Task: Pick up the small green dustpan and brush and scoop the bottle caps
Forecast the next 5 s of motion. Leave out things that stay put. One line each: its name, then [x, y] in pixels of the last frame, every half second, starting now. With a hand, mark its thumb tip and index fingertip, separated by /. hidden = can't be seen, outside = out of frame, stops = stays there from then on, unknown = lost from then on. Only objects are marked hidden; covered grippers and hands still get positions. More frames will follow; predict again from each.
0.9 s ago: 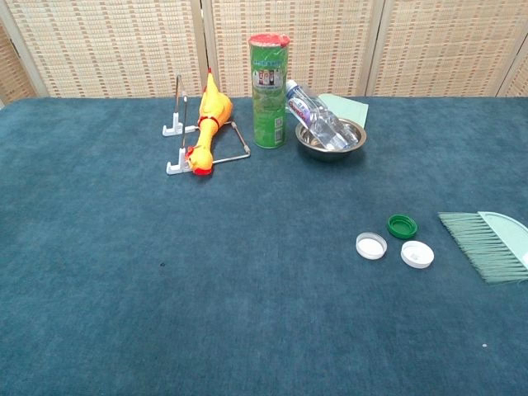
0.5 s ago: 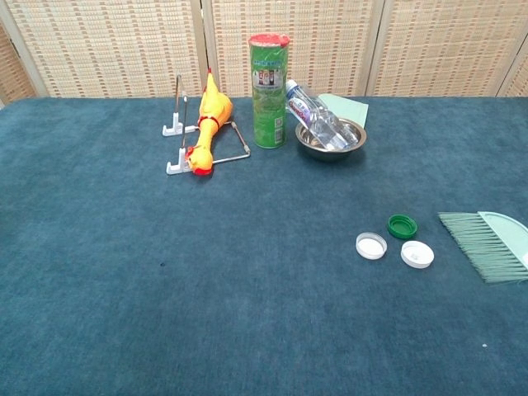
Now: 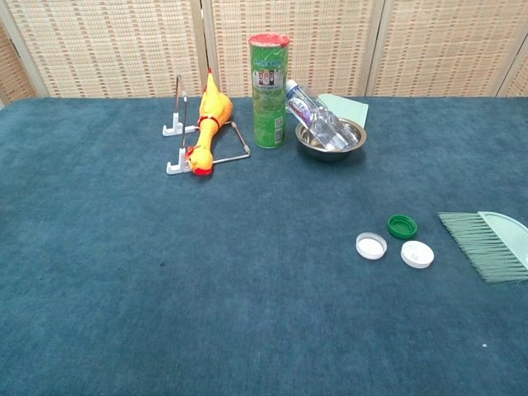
small mint-green brush: [505, 246] [505, 246] [505, 246] [506, 247] [504, 247] [480, 225] [420, 209] [370, 225] [389, 231] [435, 220] [489, 203]
translucent bottle cap: [371, 246] [371, 246] [371, 246] [371, 246] [371, 246] [371, 246] [371, 246] hidden hidden [421, 232] [407, 243]
silver robot hand: outside outside outside outside outside [517, 226]/[513, 210] [461, 190]/[447, 176] [402, 193]/[388, 183] [417, 196]/[404, 188] [460, 187]/[447, 178] [514, 170]/[501, 161]

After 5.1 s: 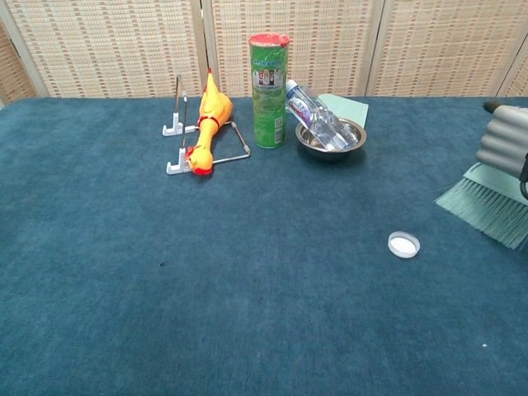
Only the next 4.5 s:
small mint-green brush: [497, 200] [492, 181] [402, 185] [377, 213] [410, 211] [476, 200] [506, 185] [466, 177] [445, 247] [442, 257]
translucent bottle cap: [404, 245] [404, 245] [404, 245] [404, 245] hidden hidden hidden [521, 209] hidden [521, 209]
silver robot hand: [522, 167]/[509, 158] [526, 151]/[517, 141] [439, 157]/[424, 147] [402, 180]/[390, 171] [432, 179]/[419, 170] [497, 168]/[487, 160] [523, 157]/[520, 147] [509, 165]/[497, 151] [490, 241]/[474, 223] [525, 190]/[520, 160]

